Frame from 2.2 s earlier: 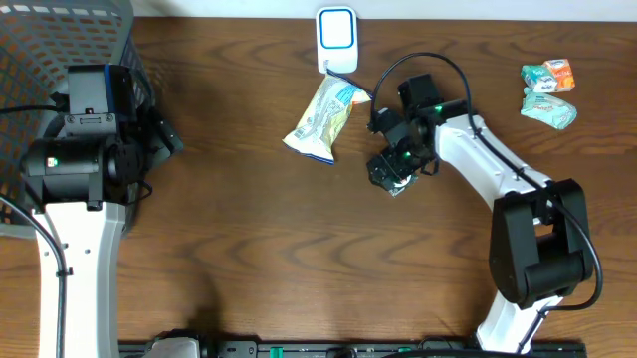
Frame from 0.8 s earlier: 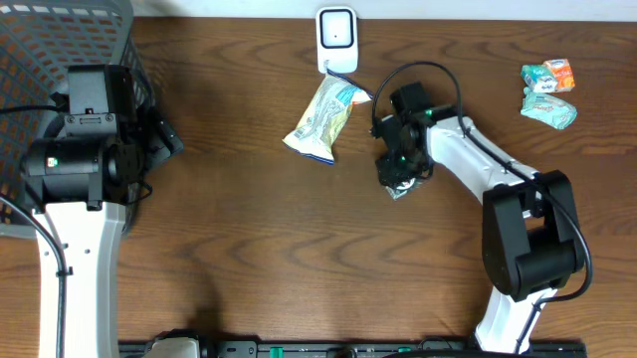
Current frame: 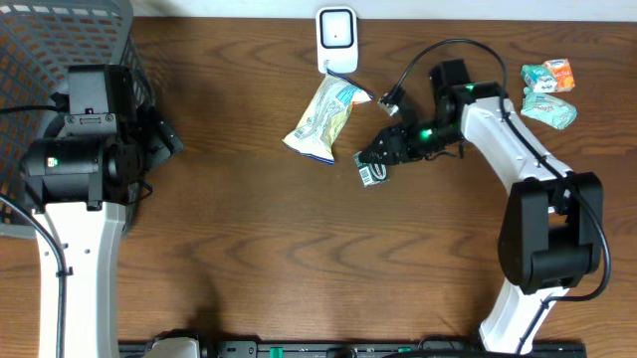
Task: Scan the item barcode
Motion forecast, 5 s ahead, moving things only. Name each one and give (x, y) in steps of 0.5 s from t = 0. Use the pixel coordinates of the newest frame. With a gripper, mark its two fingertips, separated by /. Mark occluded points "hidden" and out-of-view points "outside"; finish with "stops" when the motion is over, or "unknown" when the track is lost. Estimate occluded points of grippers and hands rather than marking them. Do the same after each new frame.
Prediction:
small dark green box with round white label: (371, 169) (369, 142) (368, 113) (360, 104) (353, 105) (348, 107) (344, 108) (344, 108) (345, 110) (346, 115) (348, 120)
robot's right gripper: (362, 157)/(374, 157) (369, 124)/(368, 125) (370, 99)/(367, 92) (363, 94)/(359, 89) (353, 96)/(351, 91) (352, 96)/(350, 91) (345, 98)/(344, 93) stops

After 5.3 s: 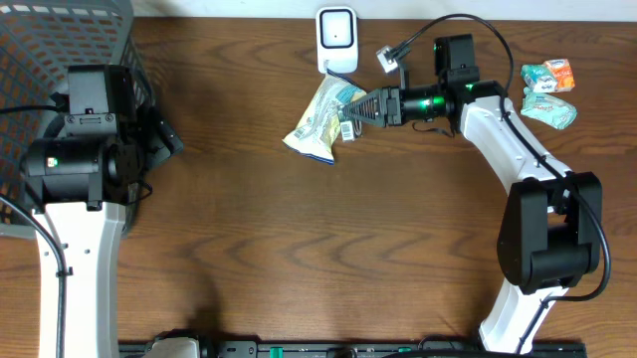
small dark green box with round white label: (348, 123) (372, 141) (396, 158) (404, 164) (403, 164) (402, 164) (403, 165) (403, 167) (398, 163) (395, 159) (395, 158)
robot's right gripper: (346, 112)/(353, 111) (377, 143)/(395, 141) (388, 167)/(425, 162) (373, 156)/(414, 162) (382, 149)/(413, 183) (400, 137)/(418, 178) (392, 153)/(411, 188) (395, 160)/(411, 185) (394, 160)/(413, 179) (374, 136)/(404, 161) (377, 145)/(414, 168)

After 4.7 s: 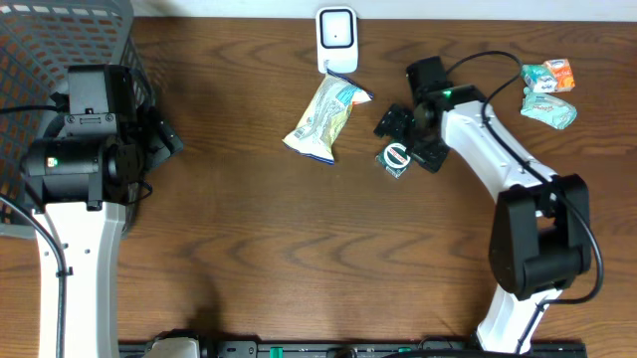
small dark green box with round white label: (395, 158) (395, 159) (391, 160) (383, 163) (374, 157) (359, 121) (344, 52) hidden hidden hidden hidden
robot's right gripper: (381, 136)/(417, 162) (378, 147)/(416, 169) (381, 151)/(415, 171) (383, 156)/(404, 167) (358, 146)/(375, 160) (349, 110)/(359, 125) (341, 41)/(350, 55) outside/(347, 0) (332, 12)/(355, 15) (337, 14)/(360, 18) (487, 1)/(513, 10)

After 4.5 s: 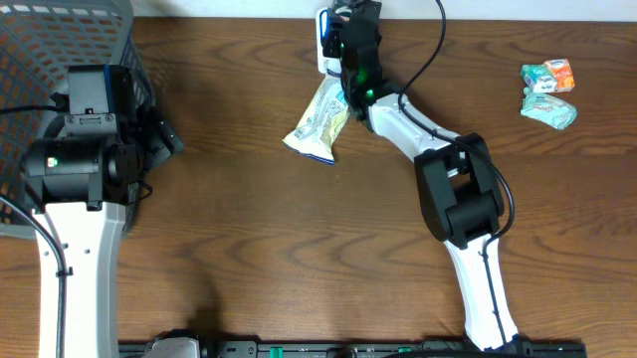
pale yellow snack bag with blue edges: (326, 117) (326, 117) (326, 117) (326, 117) (326, 117) (328, 120) (329, 123) (341, 131) (343, 135) (343, 135) (347, 132)
robot's right gripper: (335, 13)/(358, 16) outside/(500, 8) (541, 56)/(586, 73) (513, 72)/(557, 90) (394, 77)/(429, 89) (325, 77)/(336, 77) (336, 117)/(336, 117) (357, 115)/(360, 115) (330, 140)/(330, 140) (341, 152)/(351, 150) (343, 121)/(363, 117)

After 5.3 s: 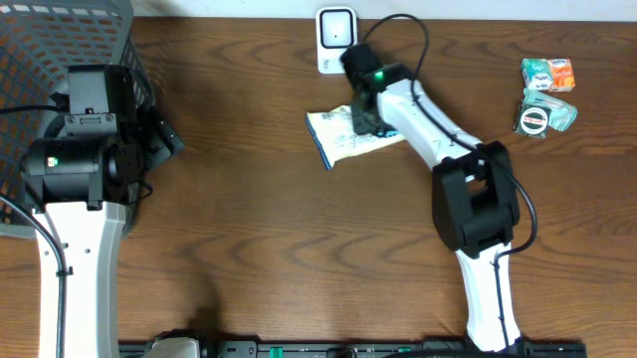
pale yellow snack bag with blue edges: (356, 130) (369, 131) (362, 132) (362, 132) (353, 129) (338, 124) (335, 123) (326, 123) (332, 101) (333, 62) (336, 57)
robot's right gripper: (371, 126)/(392, 123) (345, 91)/(367, 87) (324, 142)/(343, 139) (328, 104)/(351, 100) (304, 133)/(325, 130) (309, 115)/(342, 107) (348, 99)/(389, 105) (324, 124)/(338, 129) (338, 104)/(338, 104) (340, 67)/(340, 67) (342, 66)/(342, 66)

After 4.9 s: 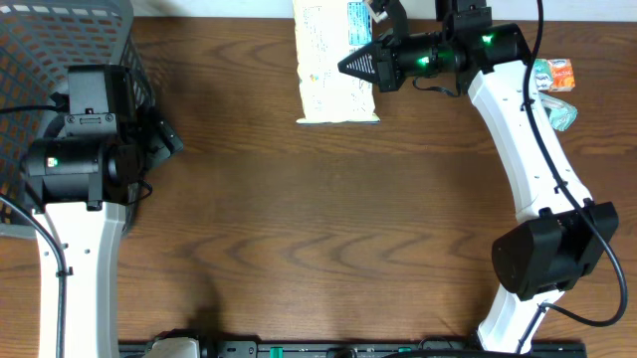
pale yellow snack bag with blue edges: (335, 58) (337, 56) (337, 56) (336, 57) (338, 57) (341, 58) (345, 59) (347, 60) (392, 78) (416, 101) (399, 120)
robot's right gripper: (341, 66)/(341, 66) (343, 65)/(343, 65) (342, 66)/(342, 66) (342, 66)/(342, 66) (345, 66)/(345, 66) (346, 65)/(346, 65) (348, 66)/(348, 66) (351, 66)/(351, 66) (388, 77)/(388, 77) (441, 110)/(441, 110) (358, 143)/(377, 132)

